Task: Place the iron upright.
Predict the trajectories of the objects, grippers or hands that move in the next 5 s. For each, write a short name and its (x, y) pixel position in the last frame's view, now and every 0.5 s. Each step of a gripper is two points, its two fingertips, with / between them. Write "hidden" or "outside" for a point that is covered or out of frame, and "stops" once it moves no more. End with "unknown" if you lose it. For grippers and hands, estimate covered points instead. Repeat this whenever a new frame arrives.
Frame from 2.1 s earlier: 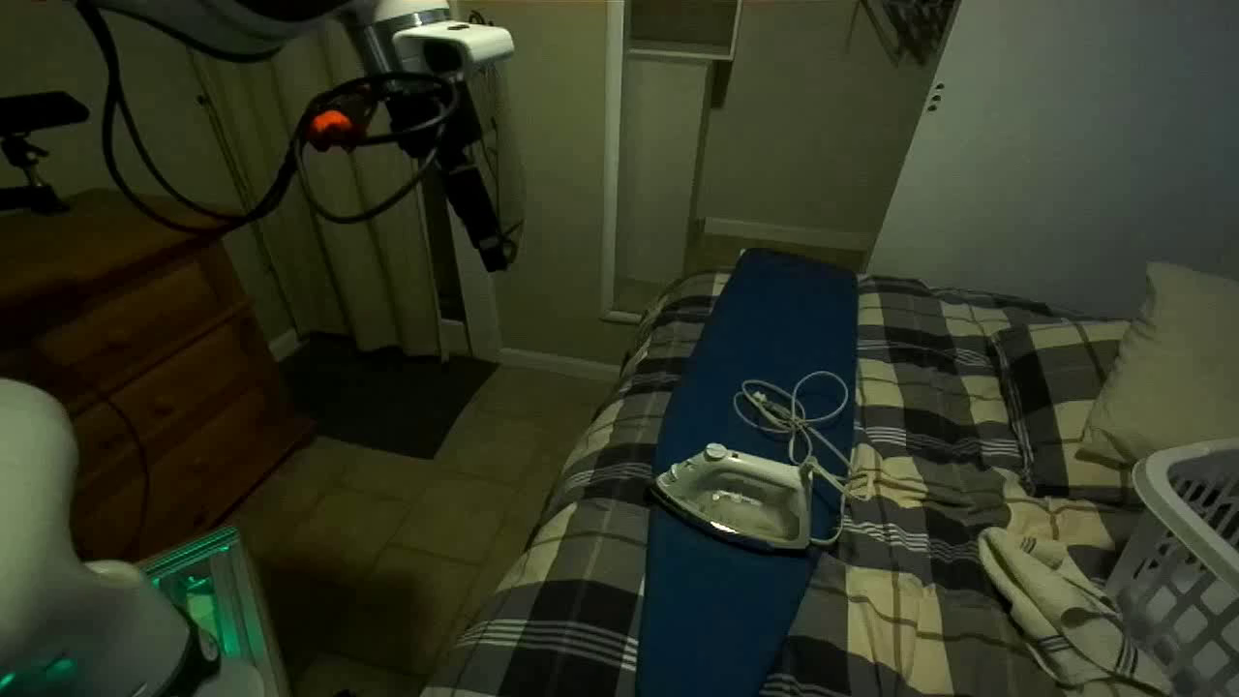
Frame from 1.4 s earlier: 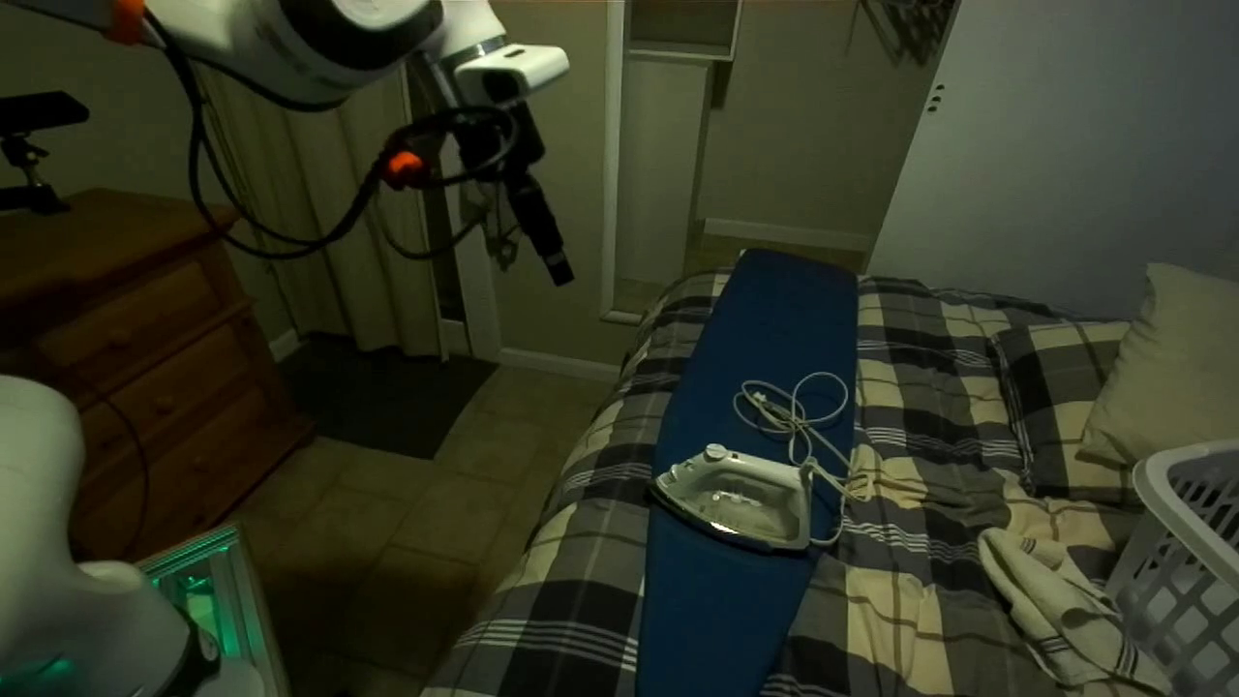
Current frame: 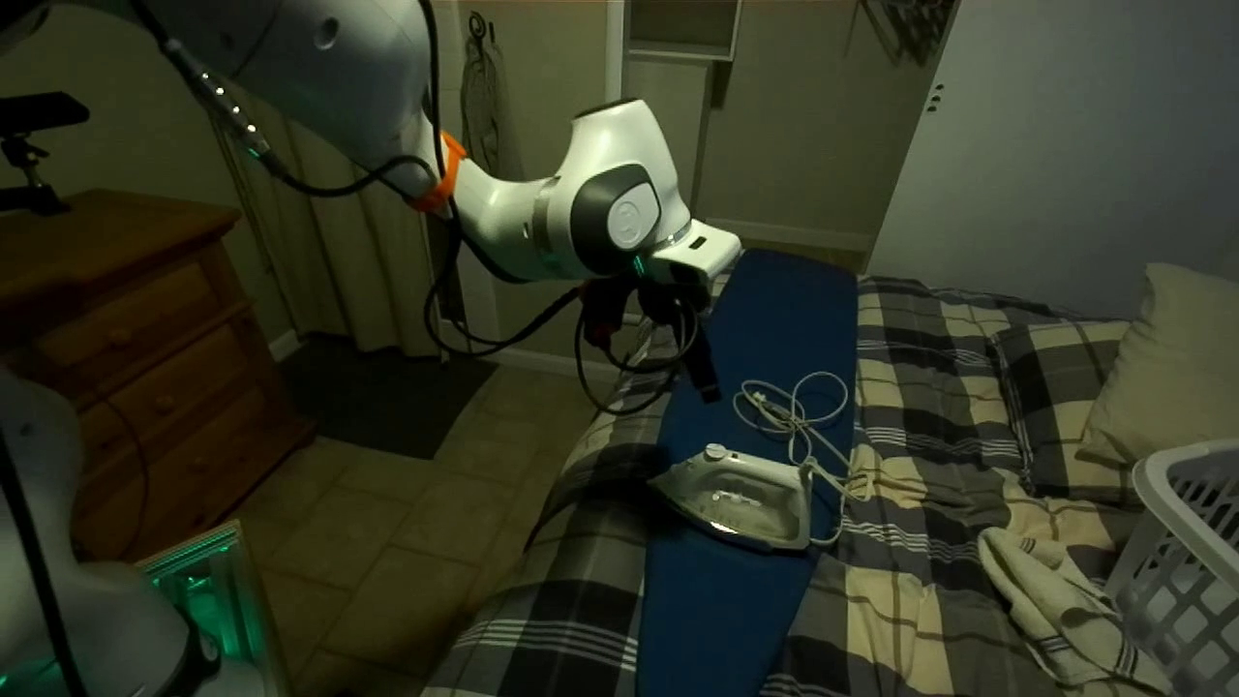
gripper: (714, 397)/(701, 359) (727, 423)/(716, 383) (727, 470)/(719, 431) (741, 478)/(731, 439) (742, 477)/(731, 438) (743, 483)/(736, 459) (745, 487)/(737, 459) (741, 486)/(730, 450) (736, 484)/(729, 462) (732, 481)/(729, 467) (713, 486)/(714, 472)

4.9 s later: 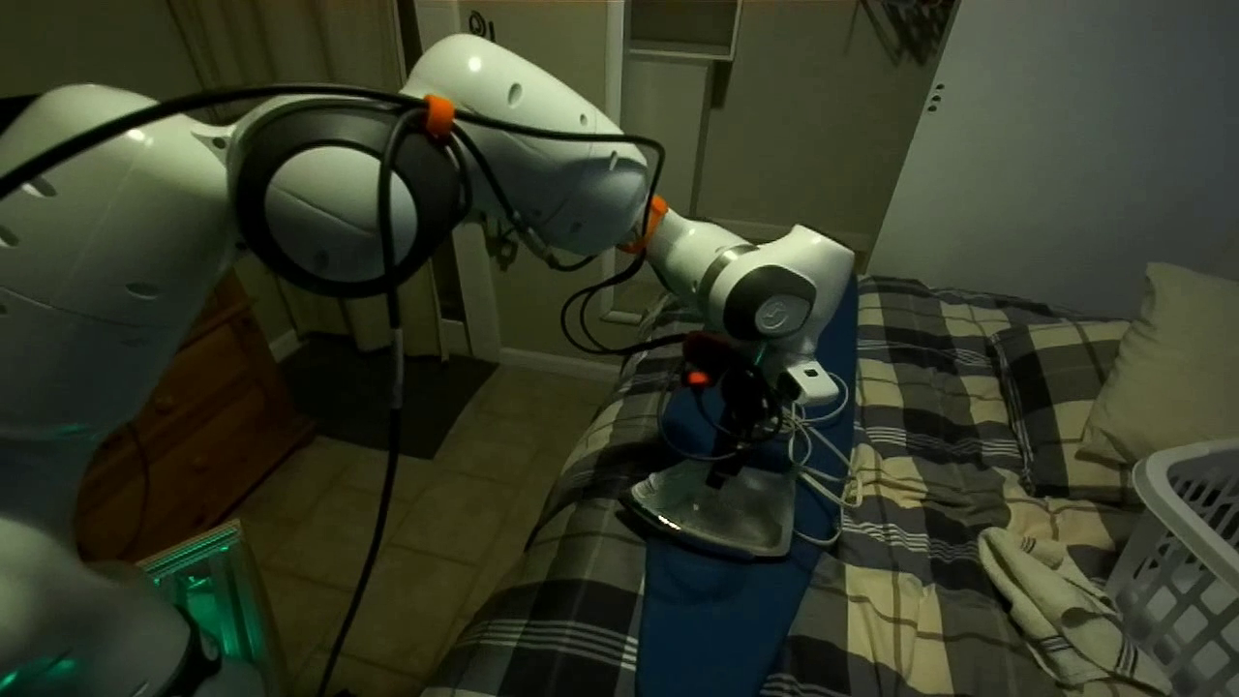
gripper: (714, 486)/(715, 472) (715, 489)/(719, 474) (713, 482)/(719, 468) (713, 466)/(721, 453) (713, 475)/(721, 463) (730, 488)/(737, 475) (756, 498)/(764, 468) (768, 494)/(770, 459) (747, 506)/(748, 475) (710, 517)/(712, 493) (689, 517)/(690, 508)

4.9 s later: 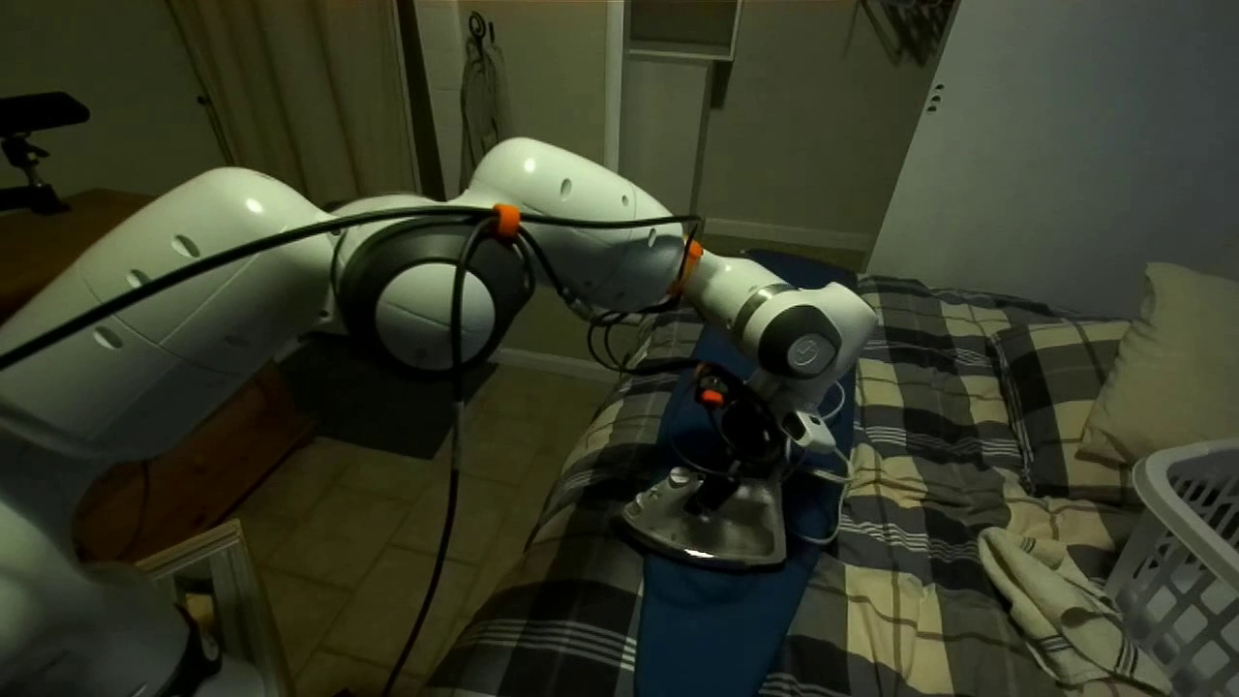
white clothes iron: (712, 519) (702, 519) (691, 519) (698, 504) (706, 489) (712, 474) (702, 471) (699, 476) (699, 484) stops
gripper: (690, 516)/(691, 506) (674, 516)/(675, 514) (674, 508)/(676, 506) (671, 480)/(673, 478) (672, 480)/(674, 478) (668, 458)/(670, 456) (664, 463)/(666, 460) (662, 468)/(664, 466) (668, 485)/(671, 483) (675, 495)/(678, 493) (683, 508)/(686, 506)

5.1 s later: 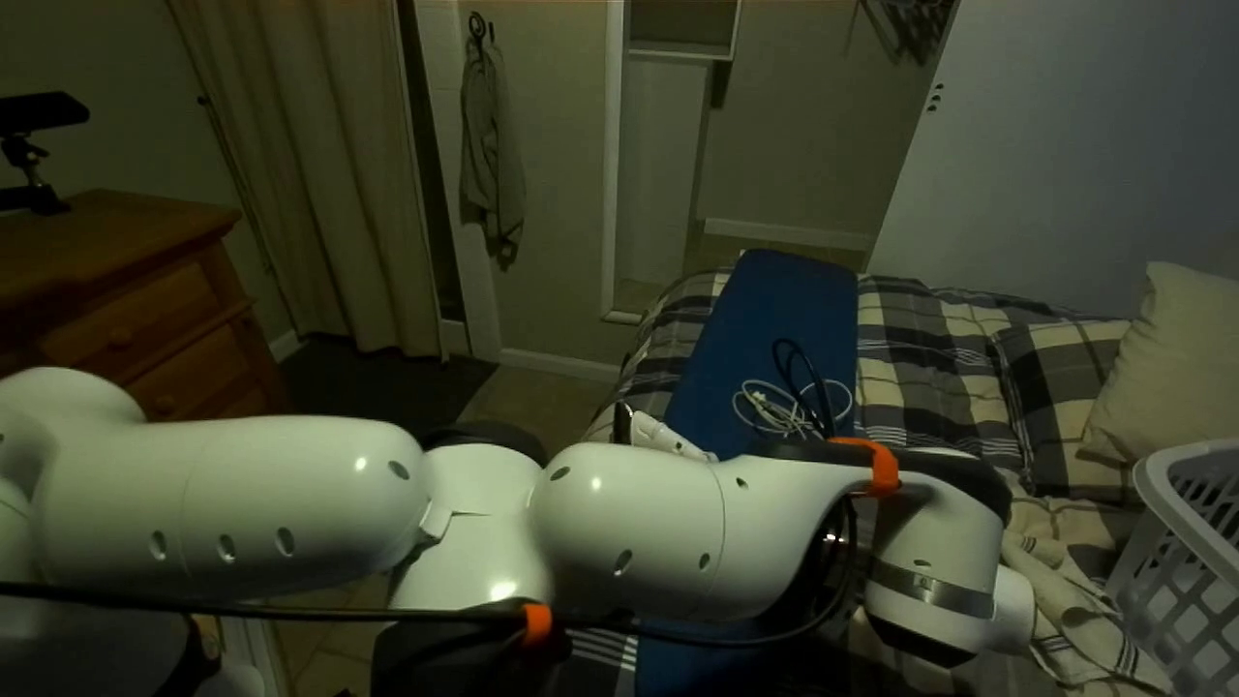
white clothes iron: (693, 486) (708, 495) (722, 505) (734, 513) (739, 519) (744, 525) (748, 530) stops
gripper: (687, 512)/(689, 510) (705, 528)/(708, 526) (716, 536)/(719, 535) (719, 540)/(723, 539) (718, 542)/(722, 540) (707, 561)/(728, 548) (720, 593)/(756, 568) (730, 609)/(766, 582) (749, 606)/(782, 572) (788, 618)/(811, 572) (842, 615)/(852, 560)

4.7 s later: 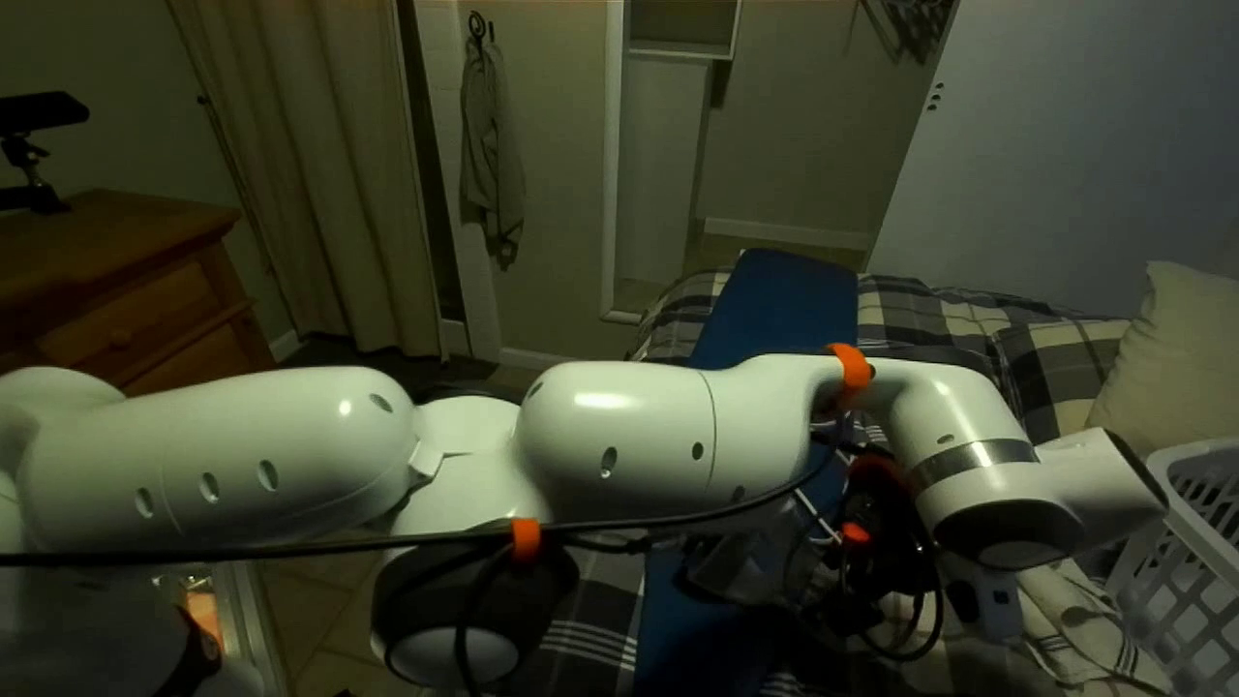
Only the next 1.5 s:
gripper: (804, 621)/(824, 572) (862, 600)/(865, 544) (912, 530)/(895, 472) (921, 462)/(900, 409)

